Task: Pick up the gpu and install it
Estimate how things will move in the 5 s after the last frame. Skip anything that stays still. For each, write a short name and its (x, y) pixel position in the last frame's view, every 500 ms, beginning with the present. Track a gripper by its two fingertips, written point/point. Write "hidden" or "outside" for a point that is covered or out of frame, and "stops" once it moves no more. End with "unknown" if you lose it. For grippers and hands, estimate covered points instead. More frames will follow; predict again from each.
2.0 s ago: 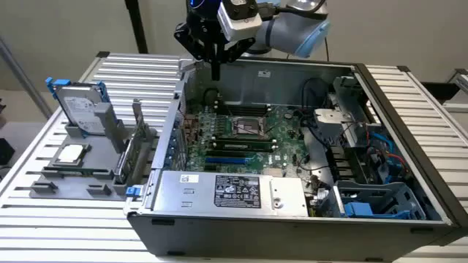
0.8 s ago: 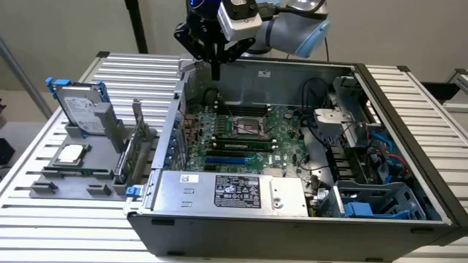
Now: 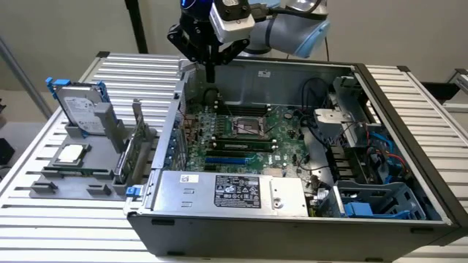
gripper: (211, 82)/(211, 82) (200, 84)/(200, 84) (188, 86)/(188, 86) (176, 88)/(176, 88) (164, 90)/(164, 90) (153, 93)/(153, 93) (141, 95)/(141, 95) (129, 98)/(129, 98) (118, 101)/(118, 101) stops

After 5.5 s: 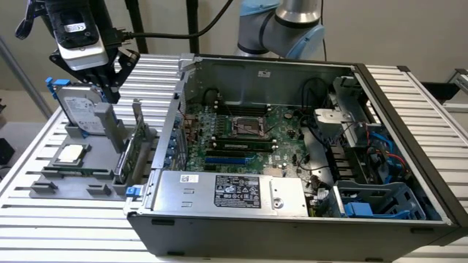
gripper: (117, 102)/(117, 102) (139, 98)/(90, 95) (139, 98)/(90, 95) (139, 100)/(91, 97) (138, 104)/(91, 101) (138, 108)/(91, 105) (138, 112)/(92, 109) (139, 115)/(93, 112) (140, 119)/(95, 116) (141, 122)/(97, 119) (142, 126)/(99, 123)

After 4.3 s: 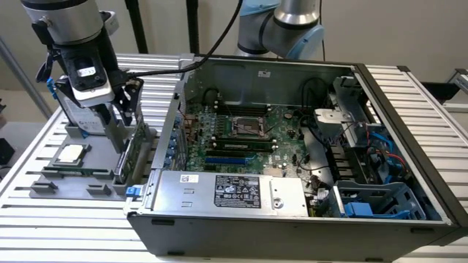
gripper: (141, 121)/(96, 118) (142, 124)/(98, 121) (143, 128)/(100, 125) (144, 131)/(101, 128) (145, 134)/(103, 131) (146, 137)/(105, 135) (148, 141)/(106, 138) (149, 143)/(109, 141) stops

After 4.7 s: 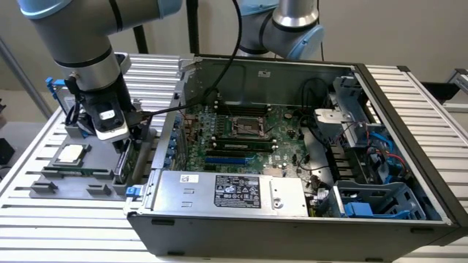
gripper: (150, 146)/(110, 143) (150, 145)/(110, 143) (150, 145)/(111, 142) (133, 147)/(131, 147) (132, 148)/(132, 148) stops

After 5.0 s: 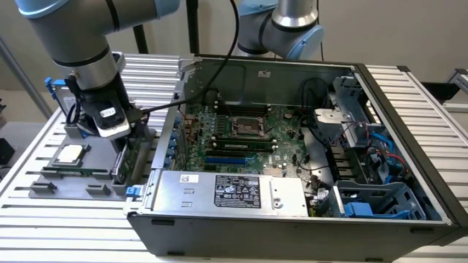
green graphics card: (129, 149) (128, 146) (127, 144) (123, 138) (121, 132) (118, 125) (118, 118) (119, 110) (122, 101) (130, 91) (140, 83)
gripper: (129, 147)/(129, 147) (128, 145)/(128, 145) (127, 142)/(127, 142) (124, 135)/(124, 135) (121, 127)/(121, 127) (118, 119)/(118, 119) (117, 111)/(117, 111) (119, 101)/(119, 101) (123, 91)/(123, 91) (131, 80)/(131, 80) (142, 71)/(142, 71)

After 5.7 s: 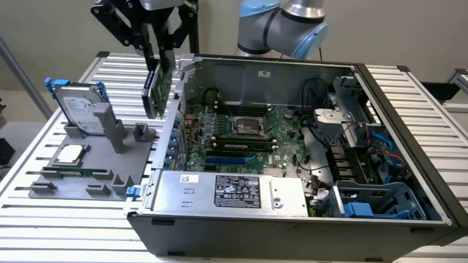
green graphics card: (159, 83) (172, 85) (185, 87) (198, 90) (211, 93) (223, 96) (235, 99) (243, 102) (245, 104) (246, 105) (248, 107)
gripper: (162, 71)/(162, 71) (177, 71)/(177, 71) (191, 74)/(191, 74) (206, 77)/(206, 77) (220, 81)/(220, 81) (234, 85)/(234, 85) (242, 89)/(242, 89) (244, 93)/(244, 93) (248, 97)/(248, 97) stops

